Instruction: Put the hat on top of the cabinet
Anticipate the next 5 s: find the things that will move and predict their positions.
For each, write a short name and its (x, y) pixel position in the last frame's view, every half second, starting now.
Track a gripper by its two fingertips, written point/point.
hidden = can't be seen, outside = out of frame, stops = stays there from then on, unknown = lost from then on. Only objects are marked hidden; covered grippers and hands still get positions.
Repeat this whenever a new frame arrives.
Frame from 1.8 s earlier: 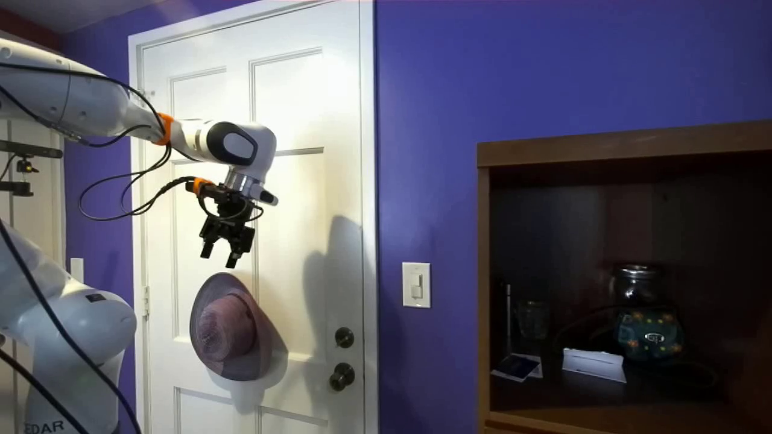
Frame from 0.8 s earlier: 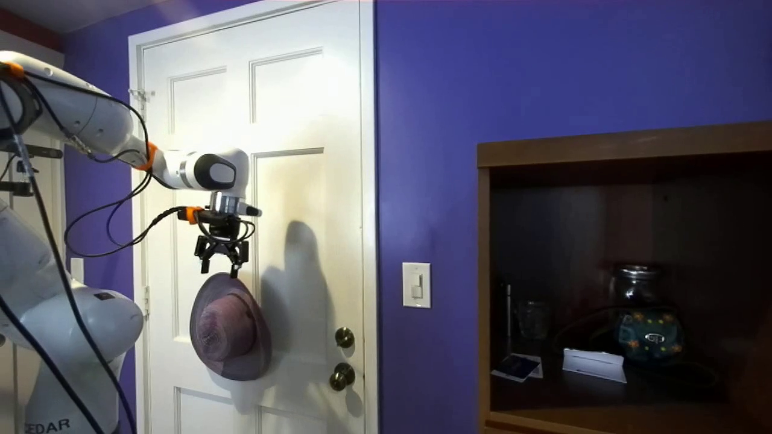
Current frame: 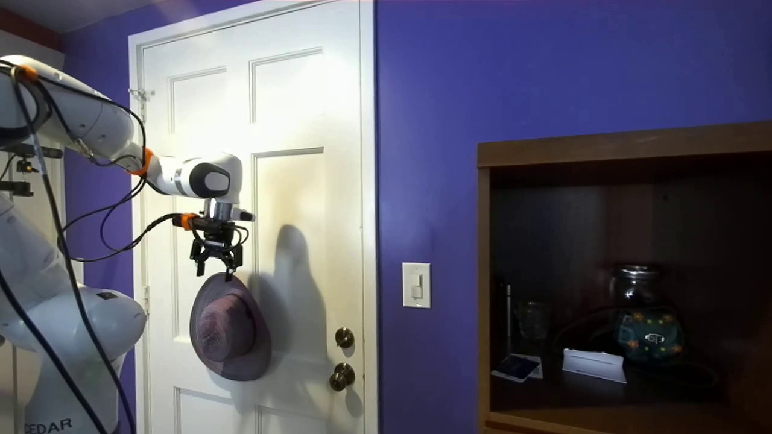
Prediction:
gripper: (229, 281)/(203, 276) (229, 280)/(203, 276) (221, 287)/(196, 281) (225, 293)/(201, 288) (226, 298)/(203, 292) stops

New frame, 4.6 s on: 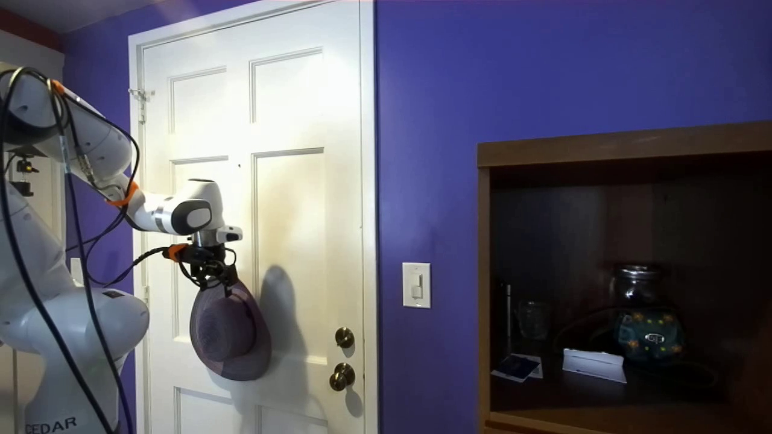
gripper: (228, 295)/(206, 290) (231, 297)/(209, 293) (235, 303)/(214, 298) (233, 302)/(224, 300) (230, 297)/(229, 297) (231, 294)/(229, 293) (234, 298)/(220, 295) (239, 302)/(217, 297) (235, 304)/(223, 302) (230, 303)/(229, 303) (230, 290)/(229, 289)

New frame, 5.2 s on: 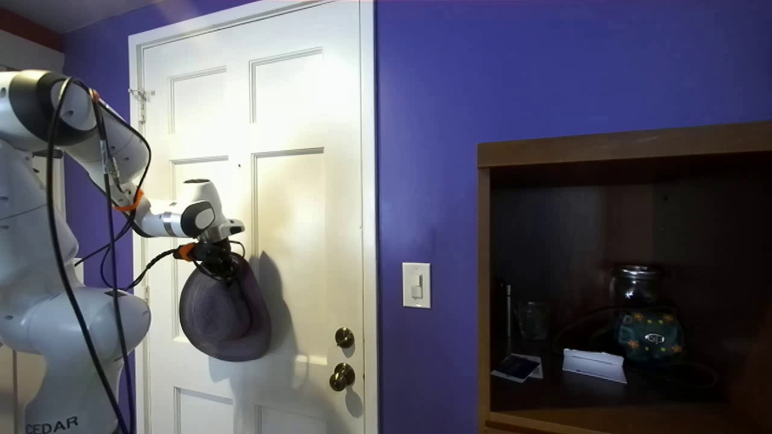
purple sun hat: (224, 309) (239, 292) (247, 285) (247, 286) (251, 286) (274, 274) (280, 270) (280, 270) (294, 262) (321, 247) (356, 235)
gripper: (229, 284)/(228, 284) (241, 266)/(240, 266) (247, 258)/(246, 259) (247, 259)/(246, 259) (251, 259)/(250, 259) (279, 244)/(278, 244) (279, 245)/(278, 245) (279, 245)/(278, 245) (279, 246)/(278, 245) (312, 222)/(311, 222) (352, 202)/(352, 202)

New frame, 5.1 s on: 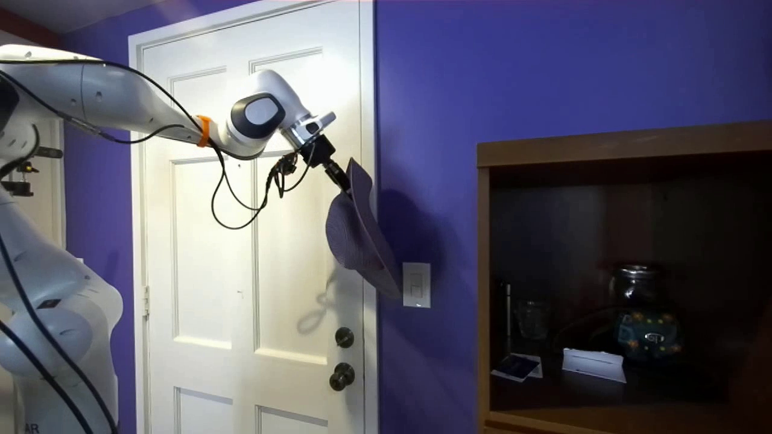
purple sun hat: (361, 234) (367, 231) (388, 210) (420, 181) (434, 161) (441, 141) (456, 118) (477, 100) (499, 94) (515, 94) (528, 95)
gripper: (357, 200)/(357, 199) (364, 198)/(364, 198) (383, 177)/(383, 177) (422, 139)/(422, 139) (427, 138)/(427, 138) (440, 108)/(440, 107) (462, 85)/(461, 85) (503, 73)/(502, 72) (510, 75)/(510, 74) (534, 88)/(534, 87) (525, 105)/(529, 101)

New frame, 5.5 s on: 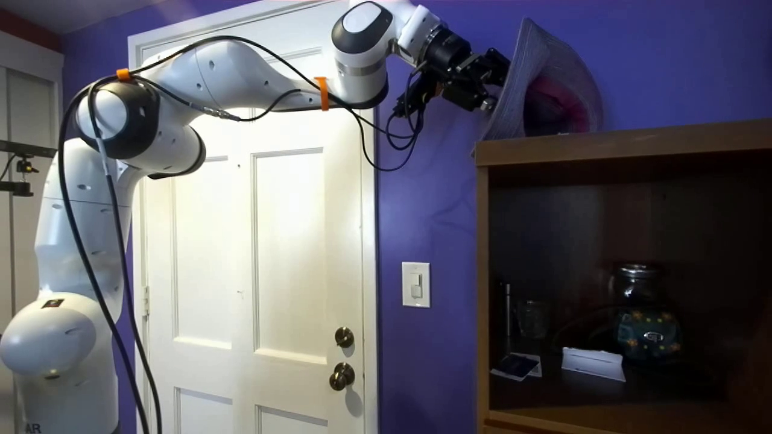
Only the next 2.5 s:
purple sun hat: (540, 96) (555, 95) (571, 94) (586, 97) (603, 101) (619, 105)
gripper: (507, 110)/(524, 93) (499, 120)/(530, 91) (499, 106)/(525, 74) (503, 86)/(524, 50) (480, 86)/(504, 57) (449, 77)/(470, 65)

